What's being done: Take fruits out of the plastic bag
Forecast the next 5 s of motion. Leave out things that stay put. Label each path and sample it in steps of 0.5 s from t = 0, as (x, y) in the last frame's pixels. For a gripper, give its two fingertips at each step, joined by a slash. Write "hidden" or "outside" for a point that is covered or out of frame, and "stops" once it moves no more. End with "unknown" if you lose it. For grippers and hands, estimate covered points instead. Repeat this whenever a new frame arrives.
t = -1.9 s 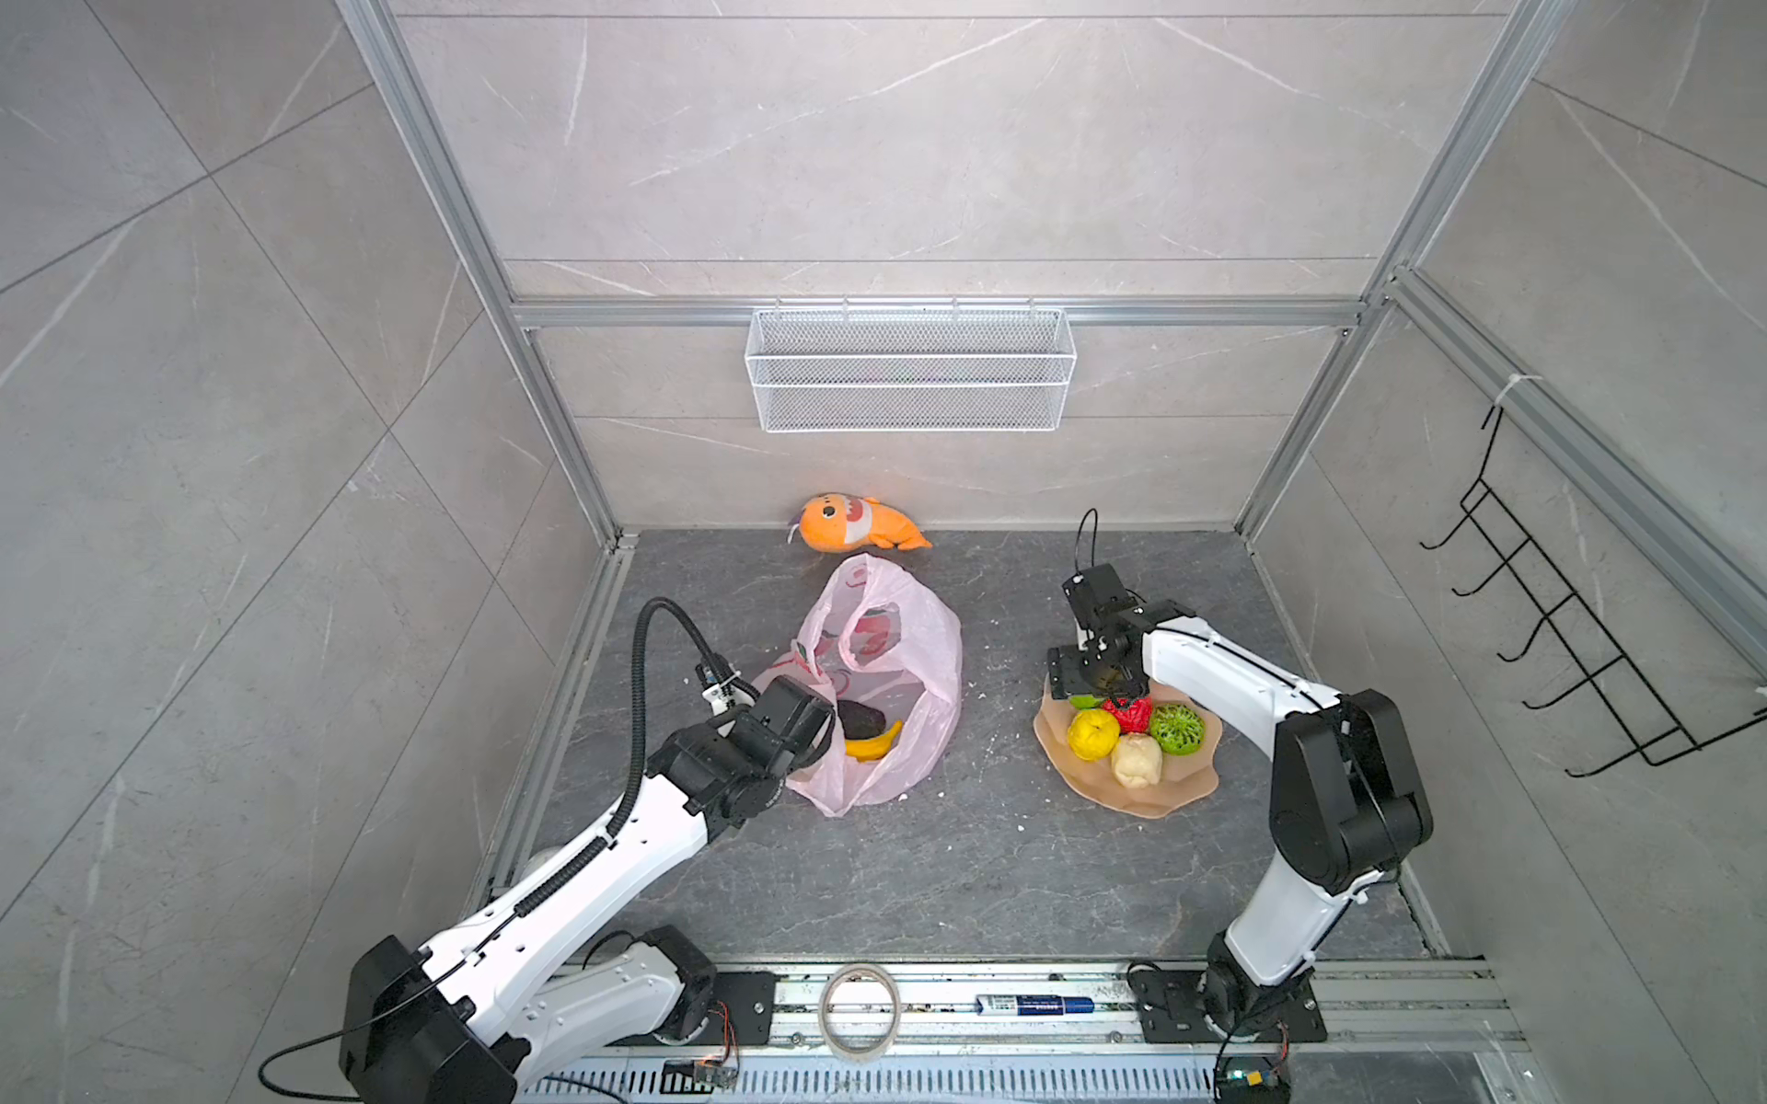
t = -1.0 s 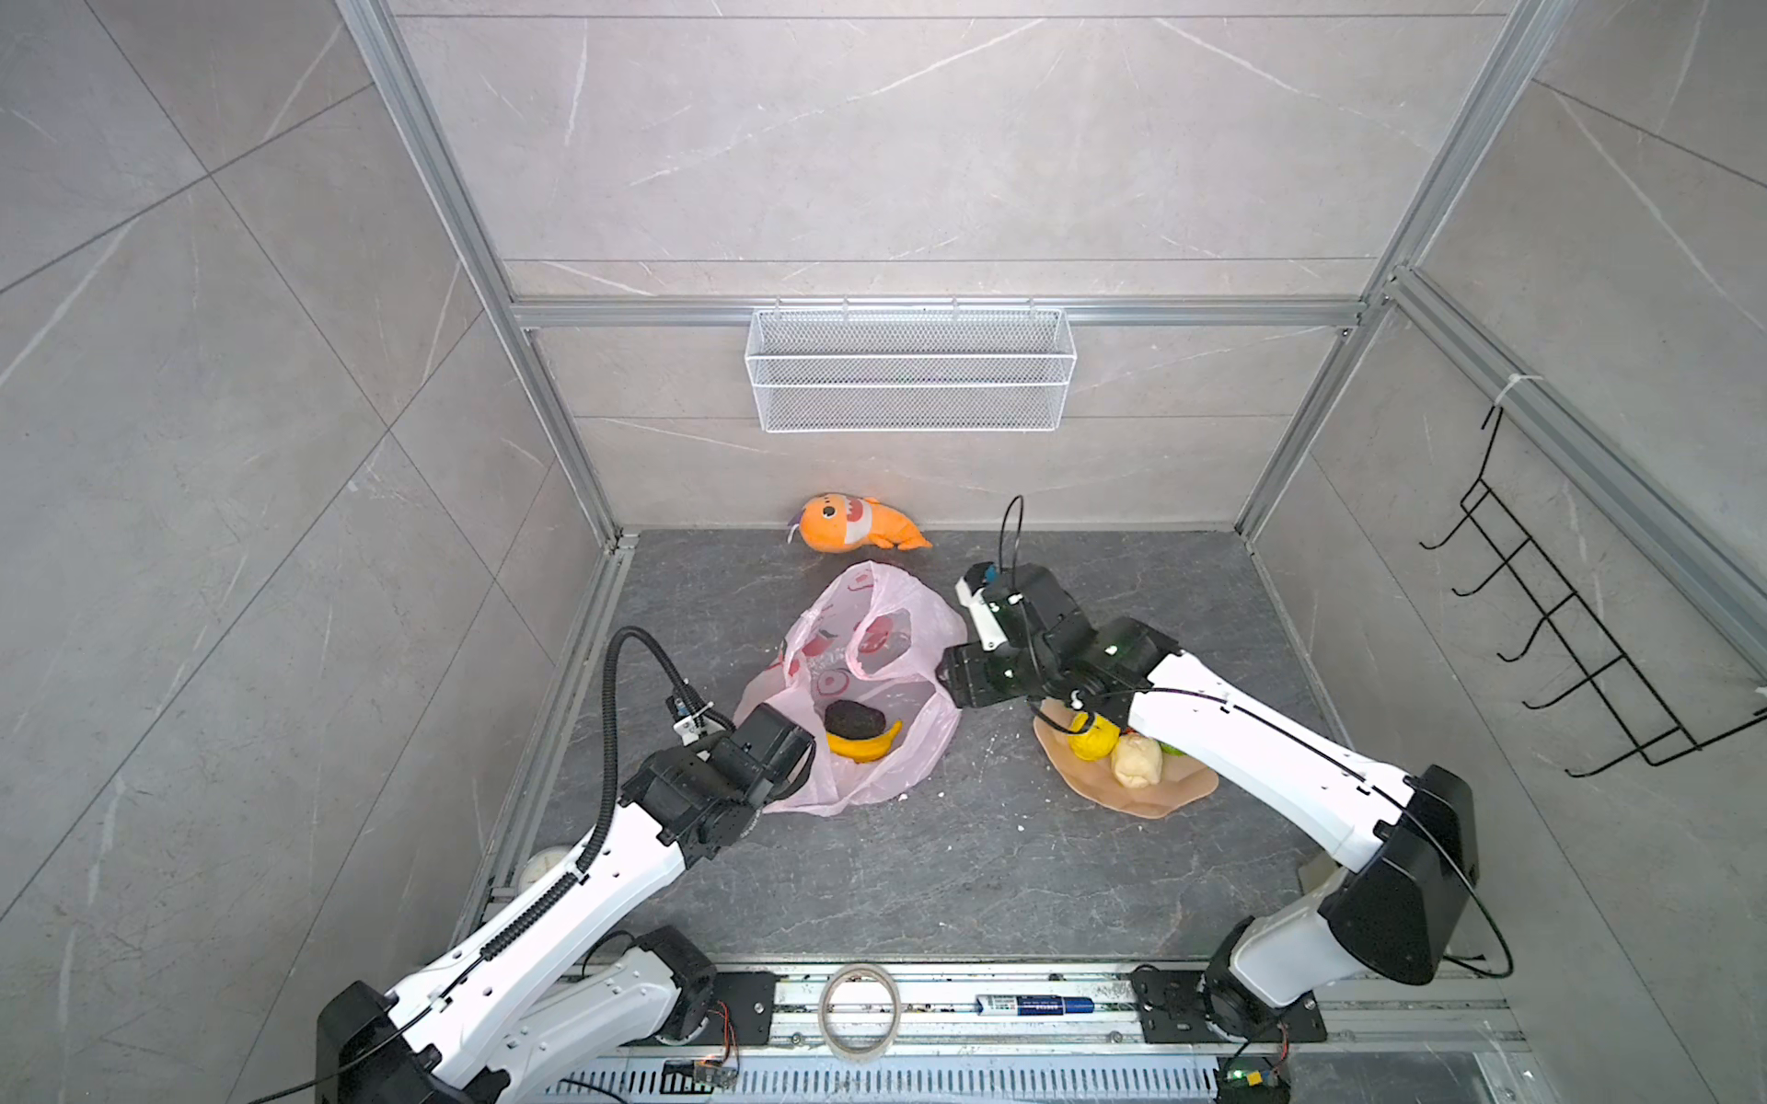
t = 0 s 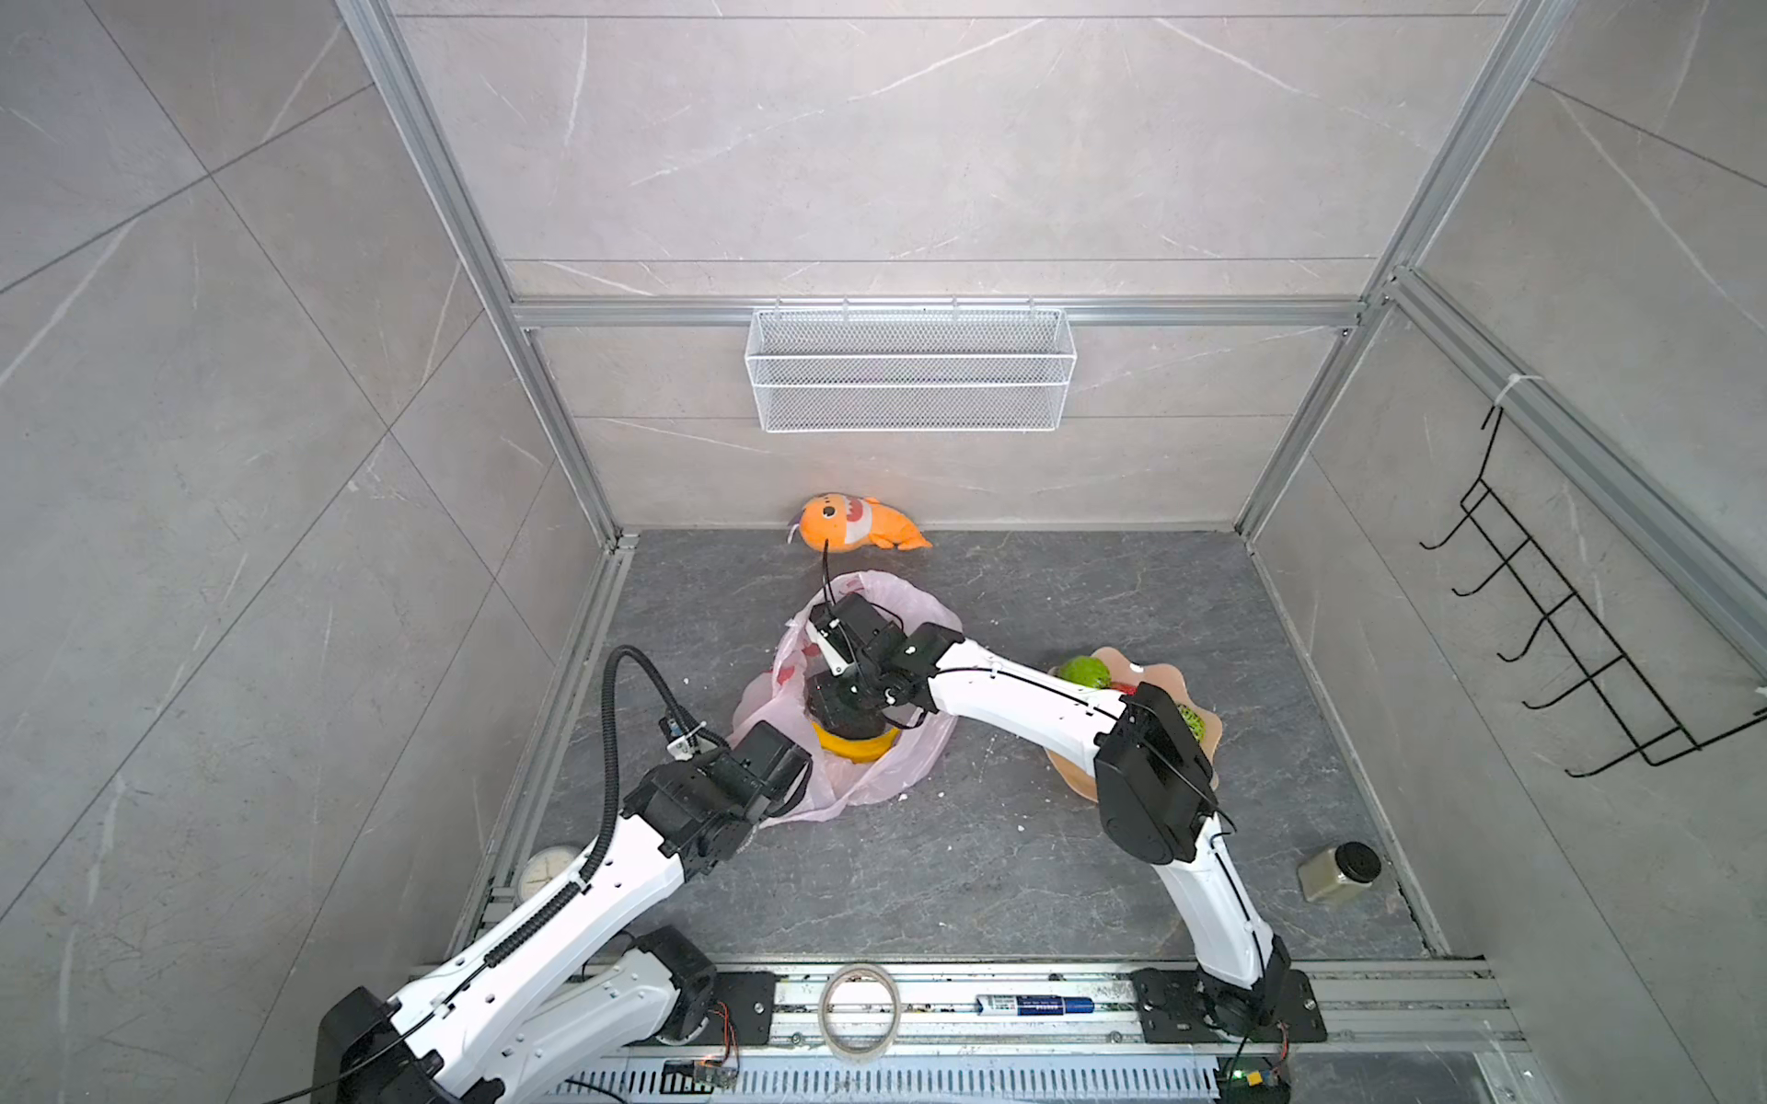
dark avocado: (856, 720) (856, 720) (856, 720) (856, 720) (854, 712) (846, 689) (876, 684) (991, 668) (1096, 652) (1141, 644) (1151, 650)
robot's left gripper: (729, 797)/(730, 796) (737, 791)/(739, 790) (740, 790)/(741, 789) (740, 789)/(742, 788) (741, 790)/(743, 789) (743, 784)/(744, 783) (757, 757)/(759, 756) (771, 747)/(772, 746) stops
robot's right gripper: (810, 708)/(841, 696) (827, 723)/(867, 701) (834, 730)/(871, 708) (842, 727)/(867, 712) (839, 722)/(864, 706) (828, 695)/(855, 679) (839, 696)/(867, 681) (942, 667)/(972, 656) (1078, 658)/(1112, 655) (1125, 646)/(1160, 646) (1140, 653)/(1174, 653)

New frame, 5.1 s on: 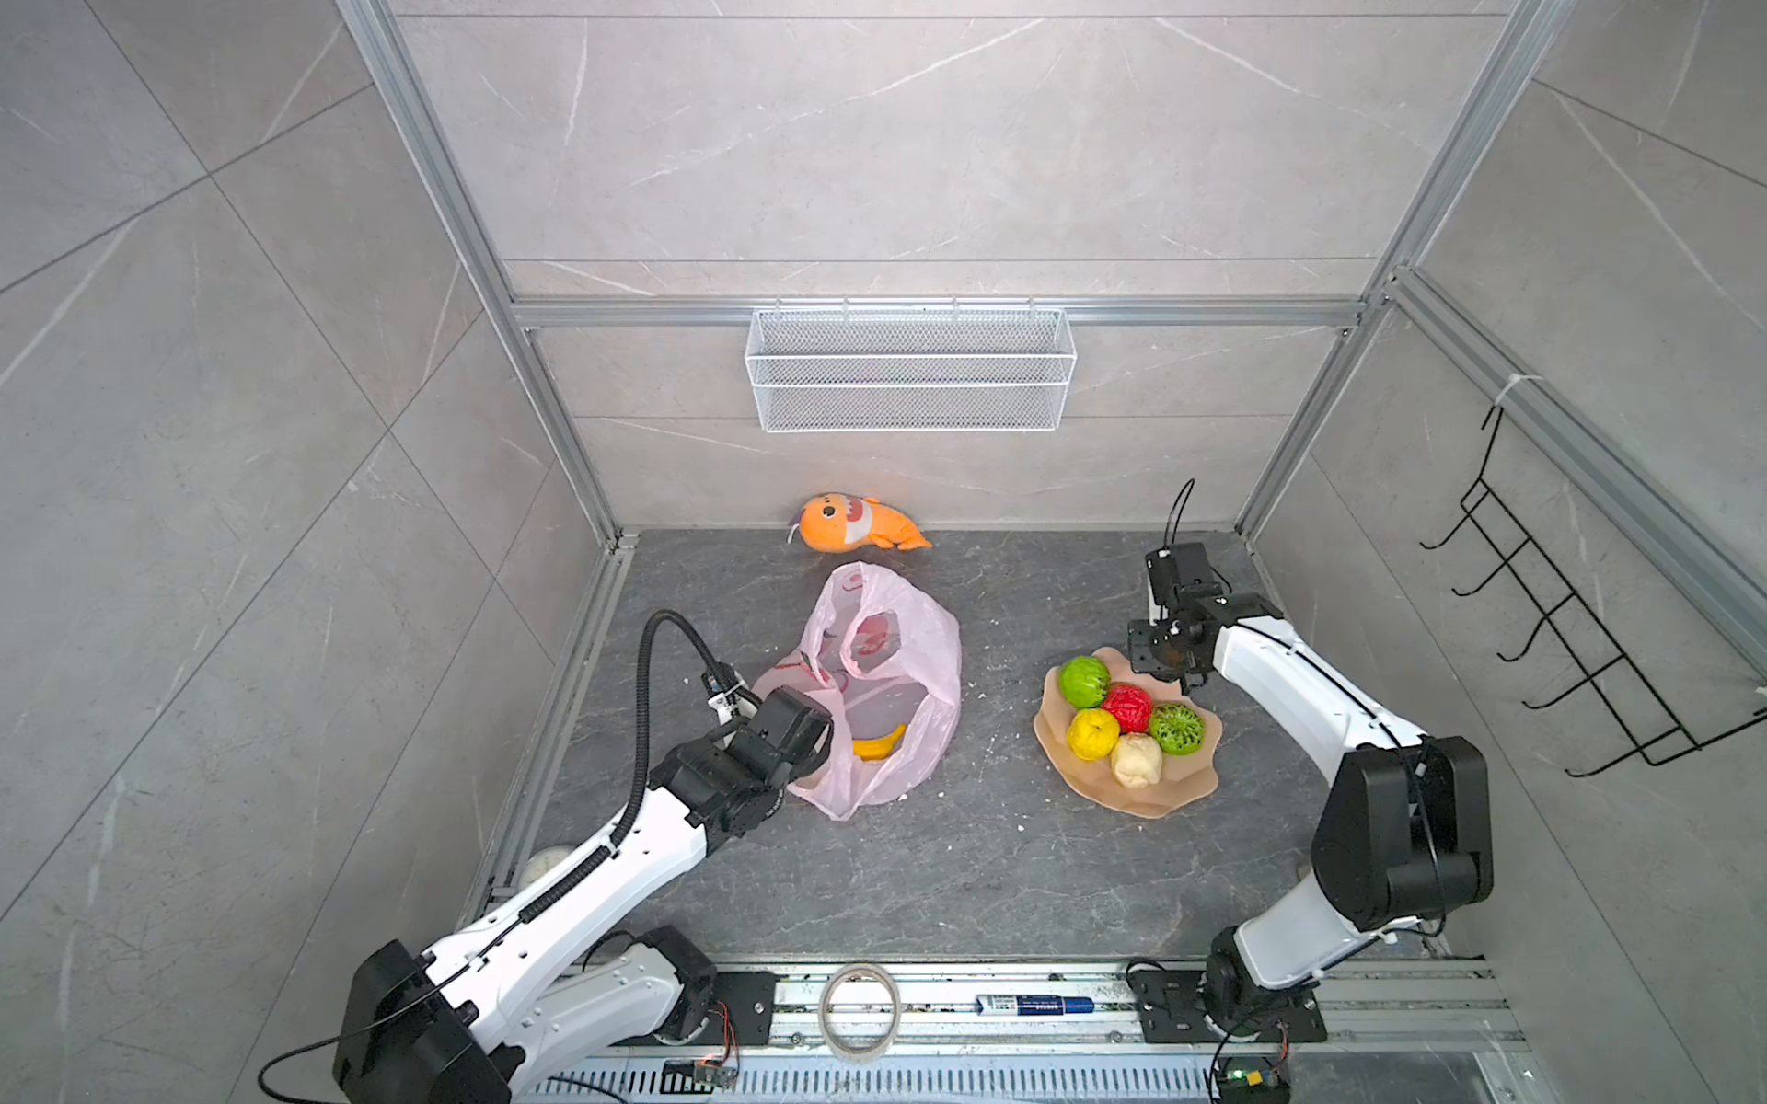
robot's left gripper: (774, 744)/(776, 744) (774, 744)/(775, 743) (774, 744)/(775, 743) (774, 744)/(775, 743) (774, 744)/(775, 743) (774, 743)/(775, 743) (774, 743)/(775, 742) (763, 754)/(764, 753) (740, 785)/(742, 784) stops
robot's right gripper: (1142, 654)/(1176, 652) (1140, 662)/(1173, 661) (1135, 670)/(1168, 669) (1134, 678)/(1166, 676) (1129, 679)/(1169, 678) (1127, 677)/(1171, 676) (1126, 665)/(1171, 666) (1051, 651)/(1092, 647) (862, 666)/(893, 656) (830, 721)/(850, 714) (870, 783)/(891, 773)

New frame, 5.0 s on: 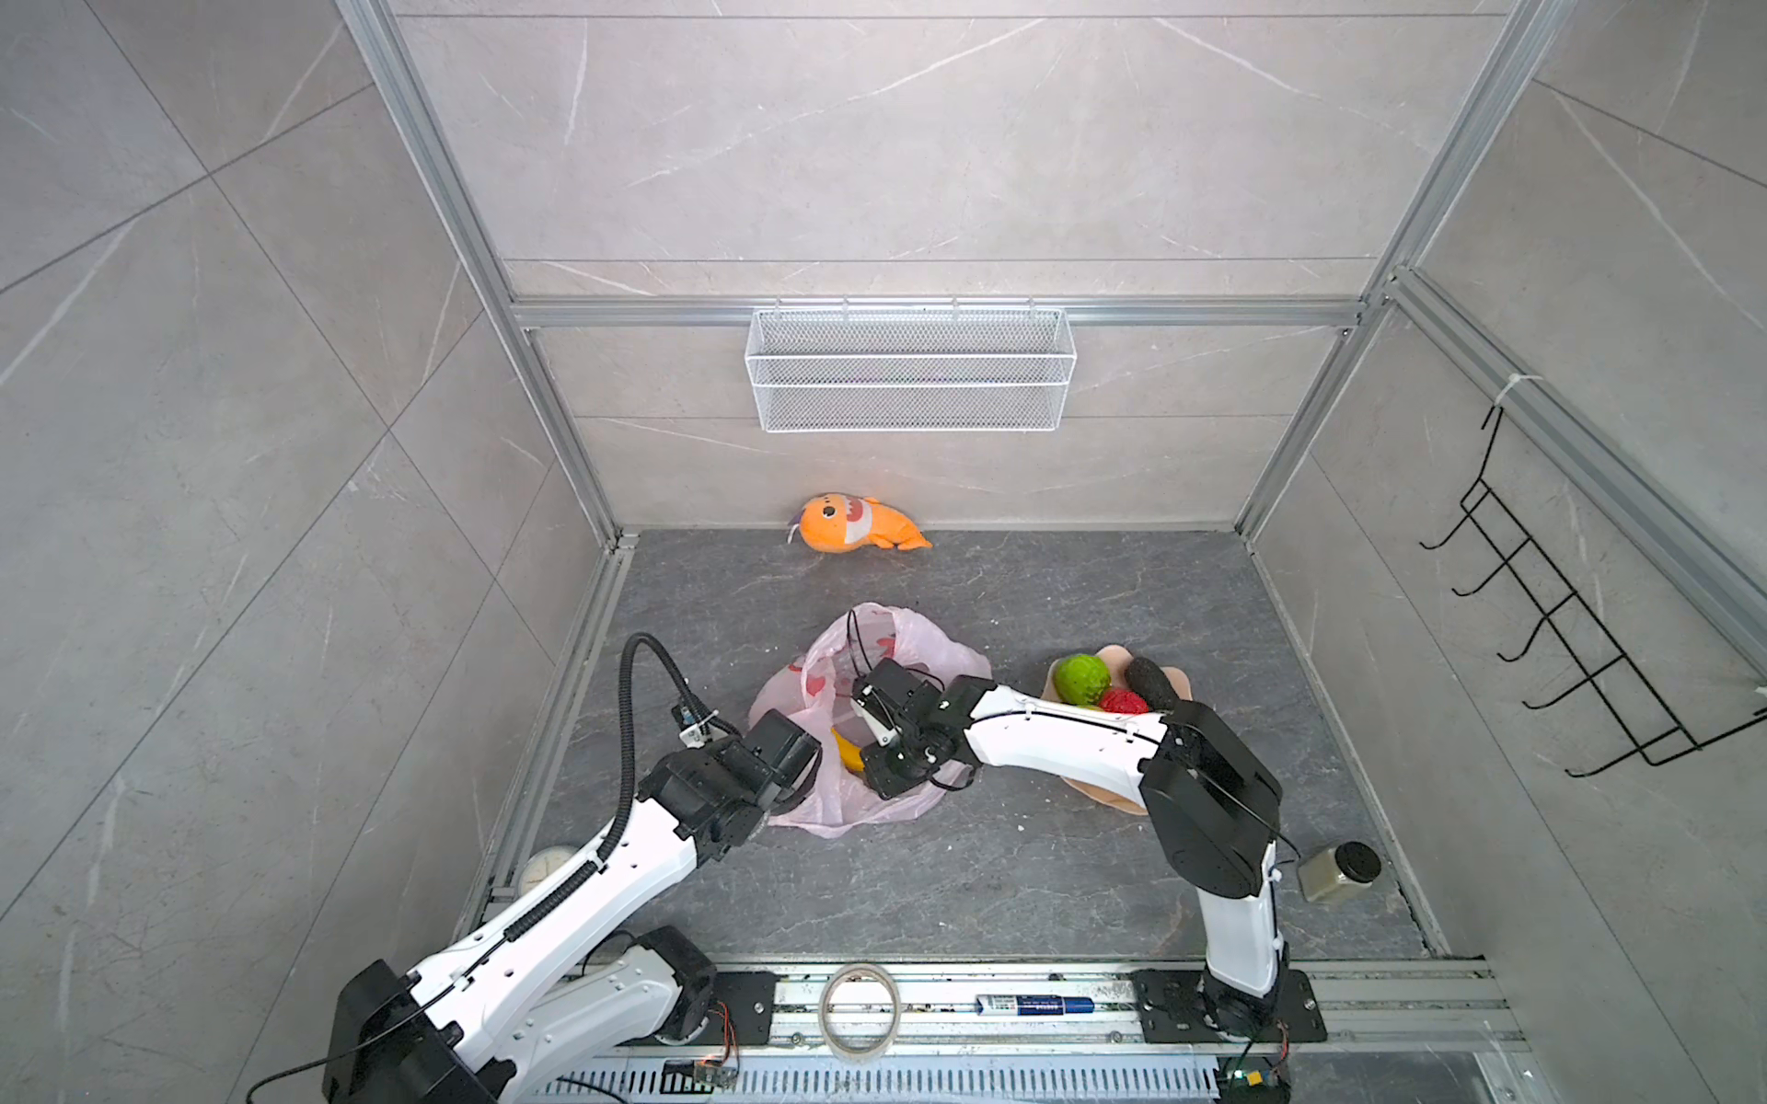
yellow banana: (864, 759) (861, 753) (857, 746) (859, 759) (853, 762) (850, 753) (853, 721) (859, 704) (847, 689) (834, 665) (921, 627)
robot's right gripper: (870, 783)/(891, 773) (871, 776)/(897, 763) (815, 735)/(842, 721) (816, 757)/(847, 741) (825, 763)/(849, 749) (826, 748)/(841, 739) (827, 728)/(841, 719) (847, 703)/(862, 696) (829, 693)/(843, 686) (806, 665)/(819, 660) (901, 618)/(915, 615)

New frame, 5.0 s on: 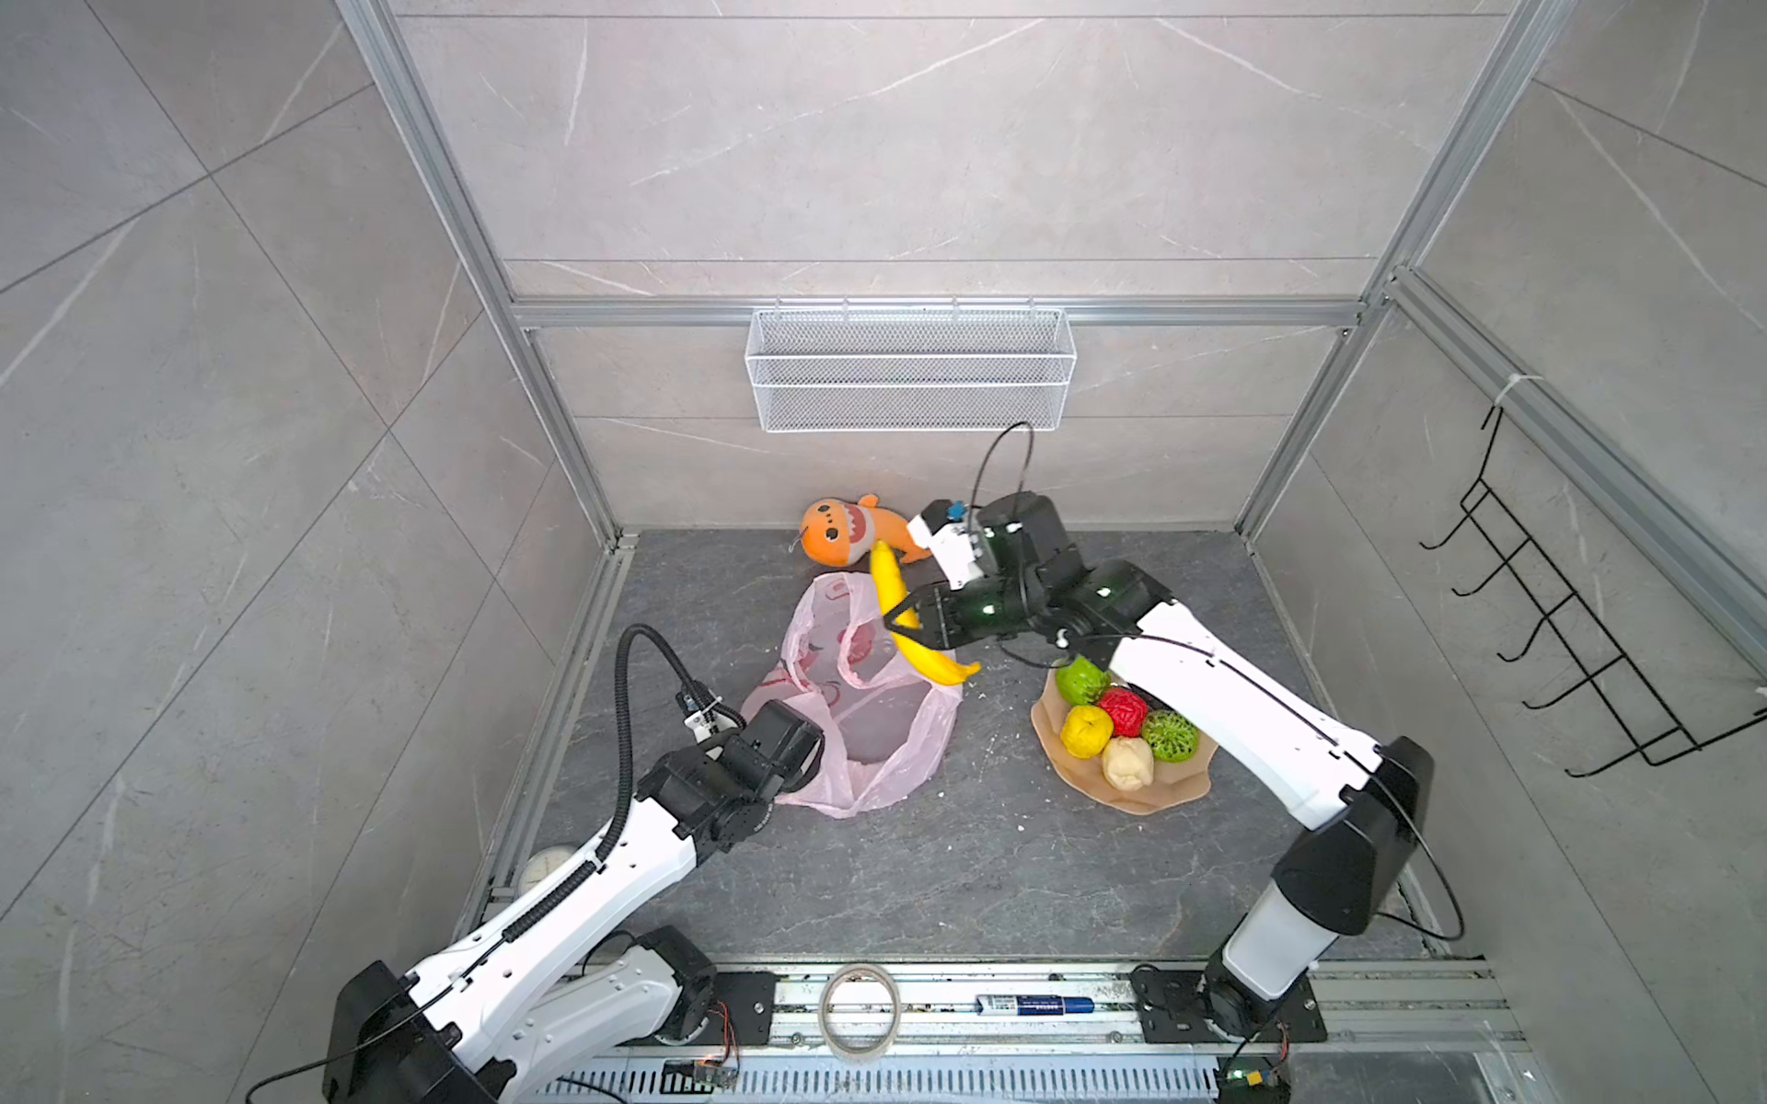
yellow banana: (911, 627) (1063, 638) (1123, 696) (1137, 715) stops
robot's right gripper: (887, 623)/(901, 619) (1035, 622)/(1051, 623) (1101, 674)/(1119, 679) (1115, 684)/(1131, 691) (1114, 687)/(1131, 694) (1115, 691)/(1136, 698) (1112, 695)/(1139, 705) (1114, 697)/(1149, 709) (1116, 674)/(1155, 687) (938, 657)/(969, 651) (828, 722)/(850, 714)

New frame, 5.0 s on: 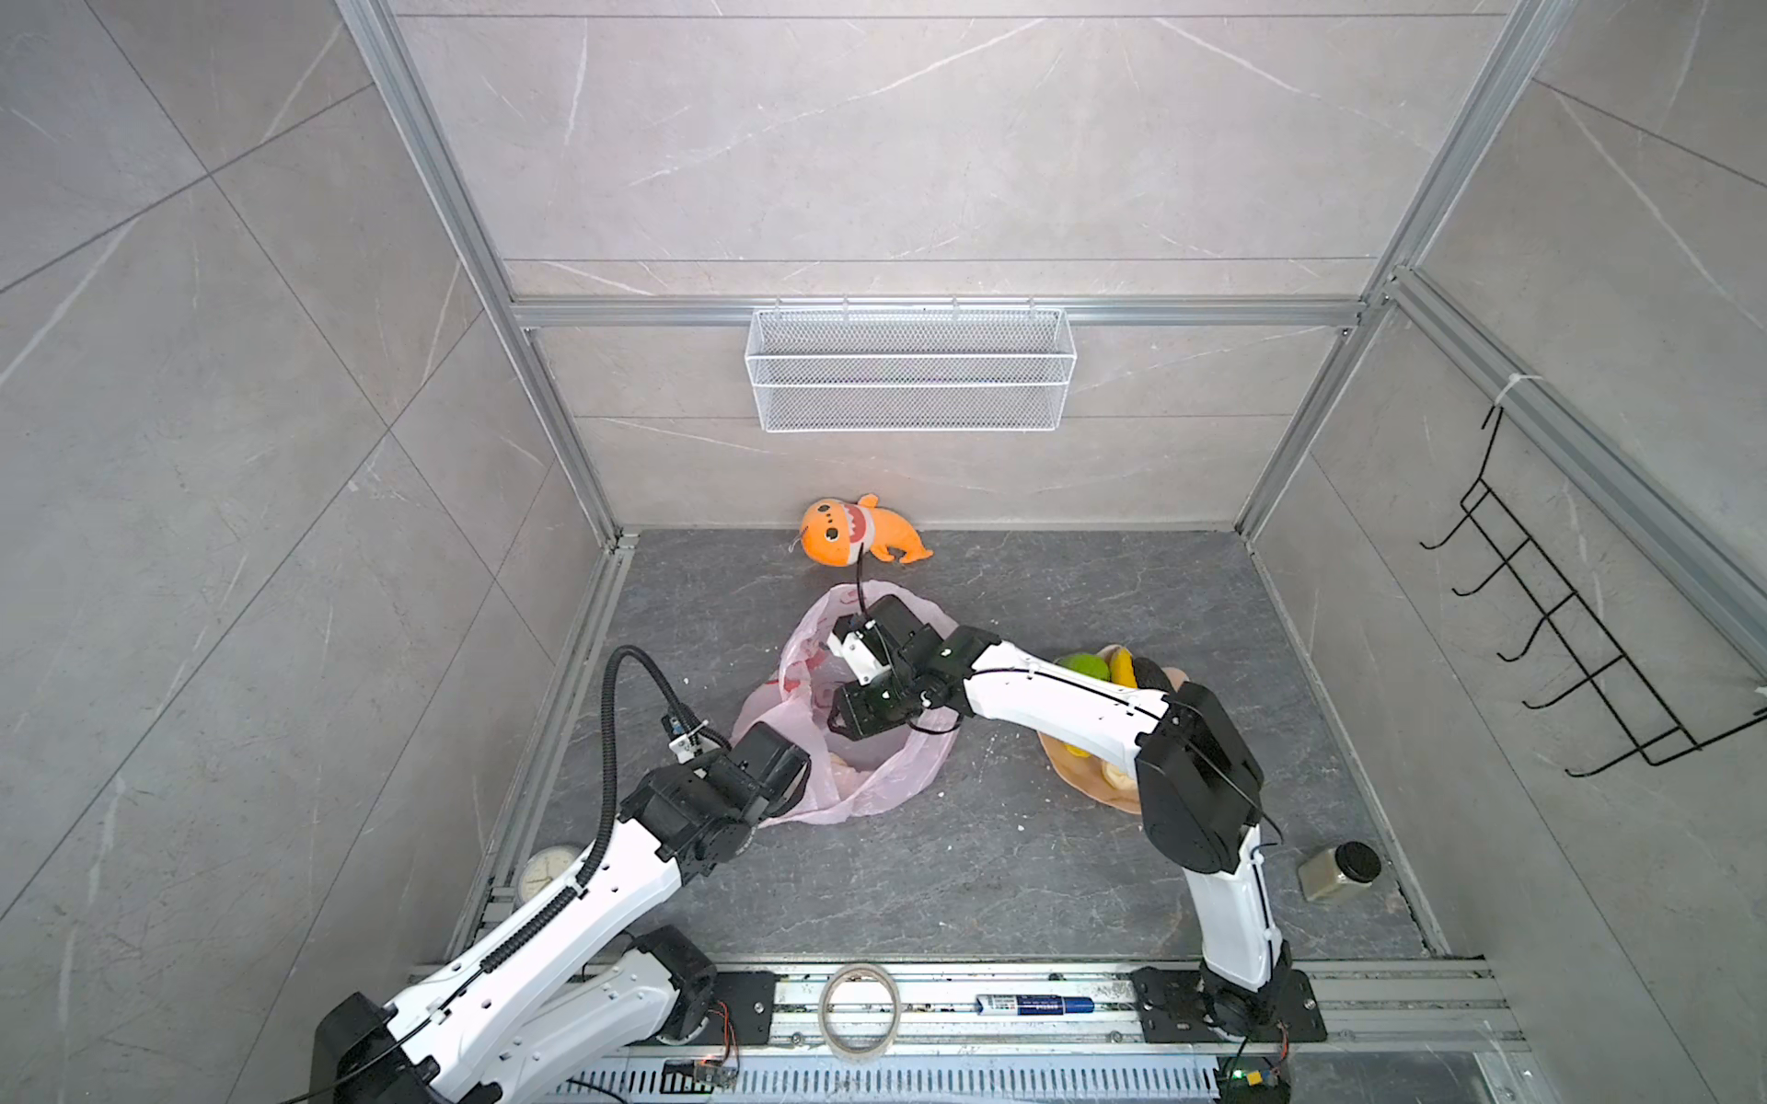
beige fruit: hidden (827, 768) (827, 770) (822, 770) (817, 770) hidden hidden (820, 726) (831, 715) (842, 720) hidden
robot's left gripper: (731, 794)/(732, 793) (717, 813)/(718, 812) (713, 820)/(714, 819) (711, 821)/(713, 820) (711, 824)/(712, 823) (710, 825)/(711, 824) (712, 822)/(713, 822) (711, 821)/(712, 820) (710, 821)/(711, 820) (732, 799)/(734, 798) (747, 802)/(749, 801)
robot's right gripper: (830, 726)/(852, 718) (844, 776)/(873, 761) (840, 789)/(877, 763) (806, 775)/(844, 749) (796, 787)/(834, 760) (797, 802)/(833, 775) (803, 790)/(832, 769) (815, 742)/(846, 729) (827, 732)/(858, 723) stops

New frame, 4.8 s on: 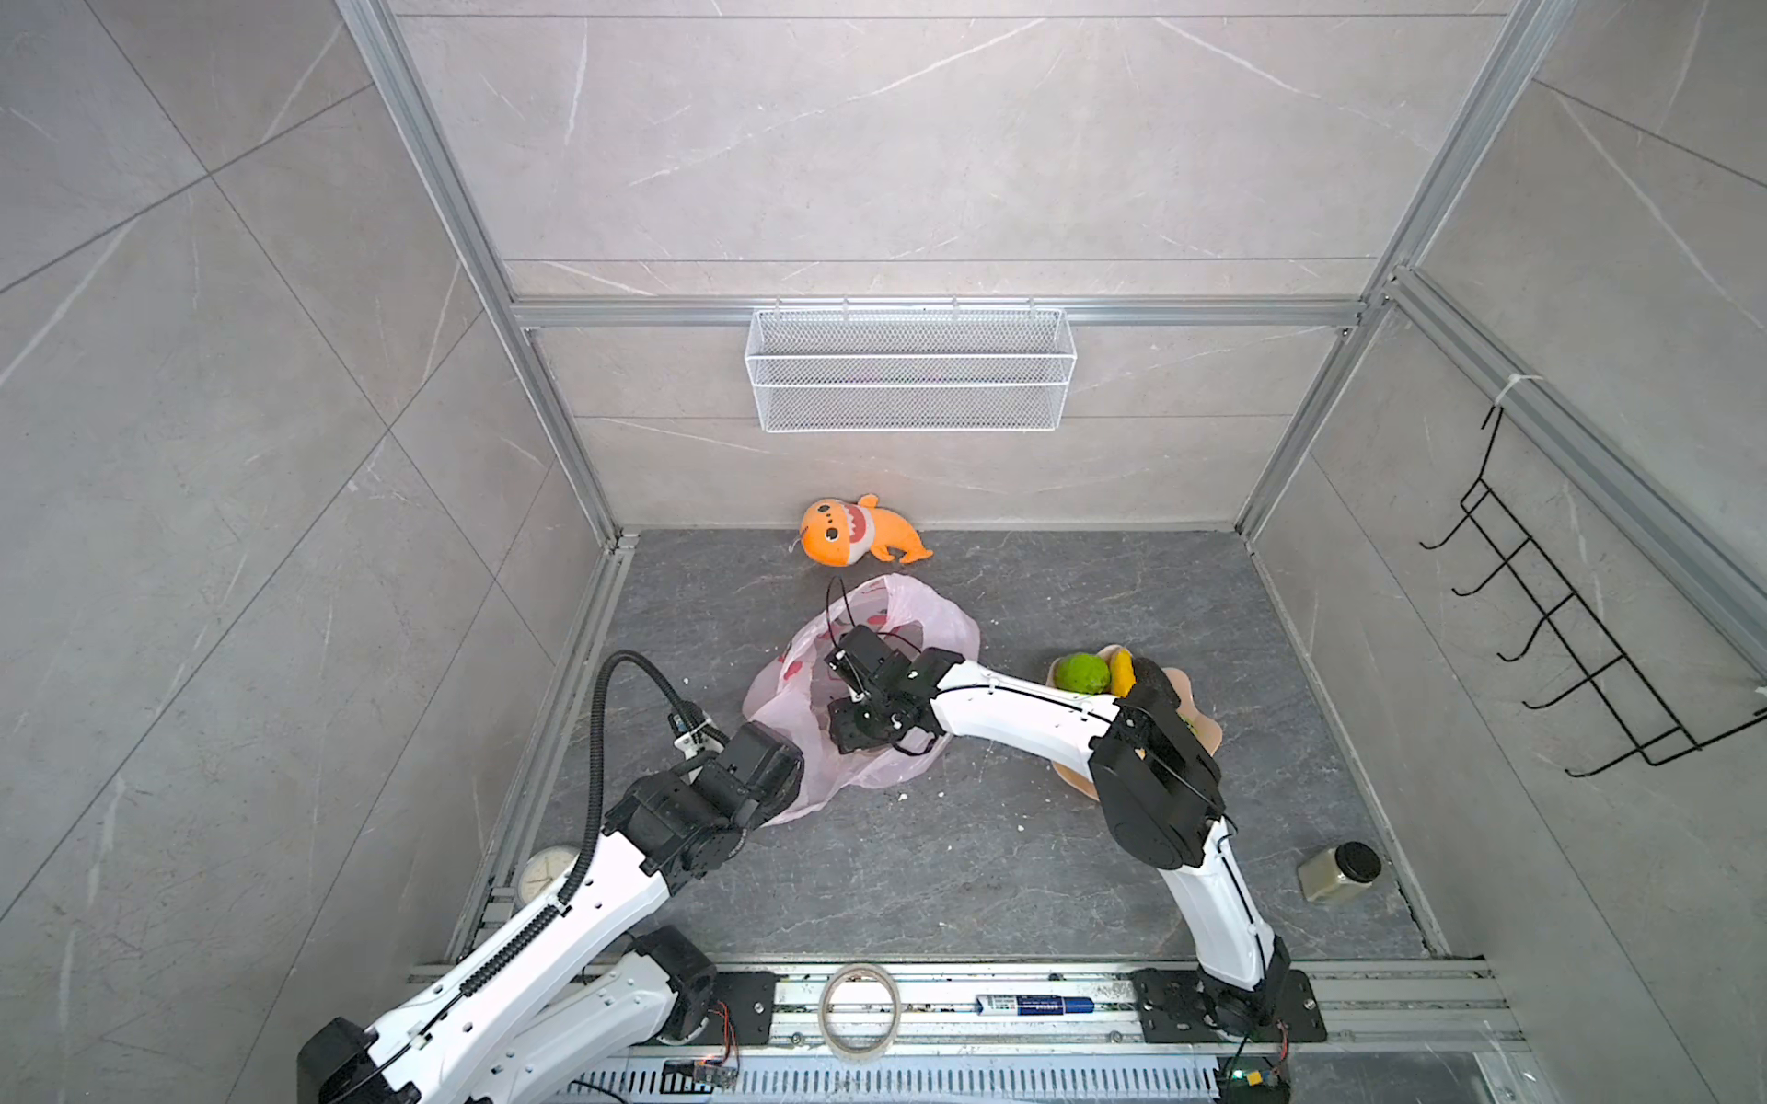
robot's right gripper: (834, 735)/(868, 727) (822, 723)/(865, 712) (813, 729)/(855, 718) (807, 732)/(847, 720) (808, 735)/(847, 721) (818, 733)/(848, 722) (835, 710)/(865, 700) (827, 703)/(855, 693) (842, 710)/(868, 698) stops

